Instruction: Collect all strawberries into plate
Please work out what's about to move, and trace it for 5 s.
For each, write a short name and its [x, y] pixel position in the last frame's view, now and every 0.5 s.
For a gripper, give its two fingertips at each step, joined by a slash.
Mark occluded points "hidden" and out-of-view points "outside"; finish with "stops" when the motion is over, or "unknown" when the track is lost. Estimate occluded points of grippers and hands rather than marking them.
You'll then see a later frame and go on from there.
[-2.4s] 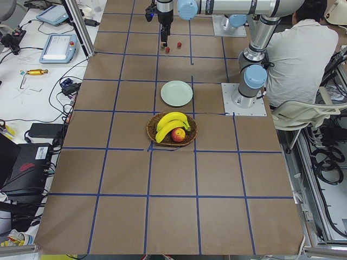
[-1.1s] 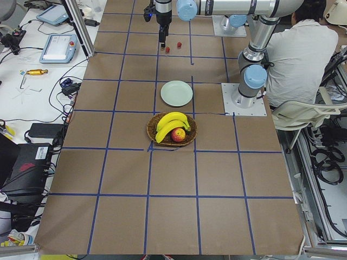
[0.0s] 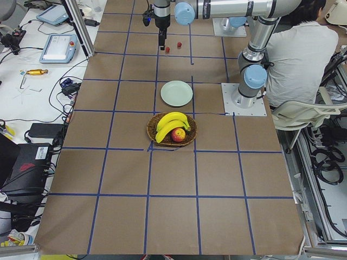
red strawberry: [179, 45] [179, 45] [179, 45] [179, 45] [179, 45] [179, 45] [179, 45] [179, 45] [179, 45] [177, 42] [173, 39]
robot's left gripper: [163, 51]/[164, 40] [163, 51]/[165, 40] [163, 51]/[164, 40] [160, 52]/[161, 41] [159, 52]/[160, 42] [158, 54]/[159, 43] [160, 55]/[161, 45] [162, 58]/[163, 48] stops
robot's right gripper: outside outside [171, 0]/outside [171, 5]/outside [175, 21]/[172, 14] [180, 33]/[176, 27] [182, 43]/[177, 37] [182, 45]/[177, 40] [182, 47]/[177, 43] [180, 46]/[179, 44] [176, 42]/[174, 40]

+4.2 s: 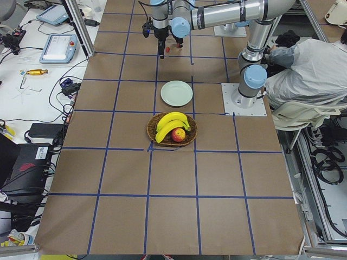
red strawberry: [179, 45] [176, 41] [172, 38] [169, 39] [166, 46] [167, 52] [167, 57] [167, 61] stops
robot's left gripper: [162, 59]/[163, 49] [162, 59]/[163, 48] [161, 59]/[162, 49] [160, 65]/[160, 55] [159, 67]/[160, 56] [158, 66]/[159, 55] stops
robot's right gripper: [181, 47]/[178, 44] [180, 45]/[178, 43] [173, 40]/[171, 38] [167, 37]/[165, 35] [166, 47]/[164, 45] [168, 54]/[166, 52] [168, 59]/[166, 57] [169, 61]/[167, 58] [170, 54]/[165, 47] [164, 37]/[158, 30] [162, 36]/[159, 28]

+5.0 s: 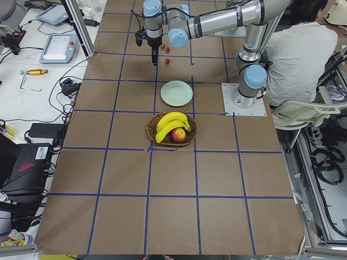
red strawberry: [163, 46] [163, 46] [163, 46] [163, 46] [163, 46] [163, 46] hidden hidden hidden [170, 63] [171, 63]
robot's right gripper: [162, 36]/[159, 28] [159, 39]/[161, 32] [160, 44]/[163, 37] [161, 48]/[164, 40] [162, 48]/[165, 41] [163, 47]/[164, 44] [159, 40]/[161, 37] [162, 44]/[163, 40] [166, 57]/[166, 54] [170, 63]/[169, 60] [171, 66]/[171, 61]

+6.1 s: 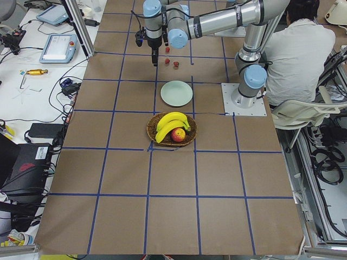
red strawberry: [168, 50] [168, 50] [168, 50] [168, 50] [168, 50] [168, 50] hidden hidden hidden [161, 57] [163, 62]
robot's right gripper: [167, 46]/[166, 38] [166, 44]/[163, 36] [168, 47]/[164, 41] [171, 51]/[166, 45] [171, 52]/[167, 46] [169, 51]/[168, 49] [165, 44]/[163, 42] [161, 42]/[160, 39] [160, 51]/[158, 48] [161, 59]/[160, 56] [165, 63]/[163, 61]

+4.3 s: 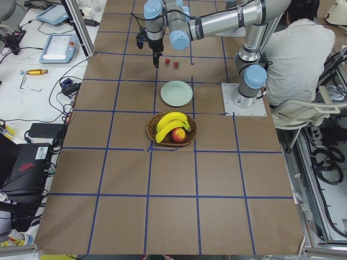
red strawberry: [160, 55] [162, 60] [164, 65] [162, 66] stops
robot's left gripper: [157, 68]/[157, 56] [157, 68]/[157, 56] [157, 68]/[157, 57] [157, 68]/[157, 57] [157, 69]/[157, 57] [159, 66]/[158, 55] [158, 64]/[154, 54] [155, 67]/[149, 58] [156, 69]/[150, 60] [160, 70]/[153, 62] [161, 70]/[155, 64]
robot's right gripper: [160, 56]/[159, 53] [163, 62]/[161, 59] [167, 65]/[164, 60] [169, 59]/[165, 52] [167, 39]/[164, 31] [166, 16]/[163, 8] [165, 7]/outside [165, 7]/outside [166, 9]/[164, 1] [167, 11]/[164, 3] [167, 12]/[164, 4]

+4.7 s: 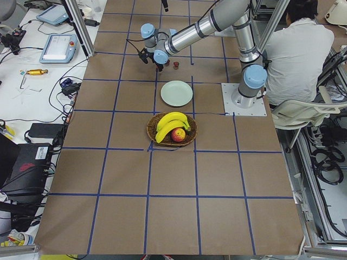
red strawberry: [159, 67] [161, 68] [163, 69] [166, 74] [170, 83] [173, 93] [174, 92] stops
robot's left gripper: [161, 71]/[155, 63] [160, 69]/[157, 65] [161, 67]/[159, 64] [167, 80]/[167, 76] [170, 96]/[171, 92] [169, 99]/[170, 94] [162, 89]/[164, 80] [163, 74]/[162, 65] [164, 65]/[161, 56] [166, 62]/[161, 53] [168, 64]/[163, 55]

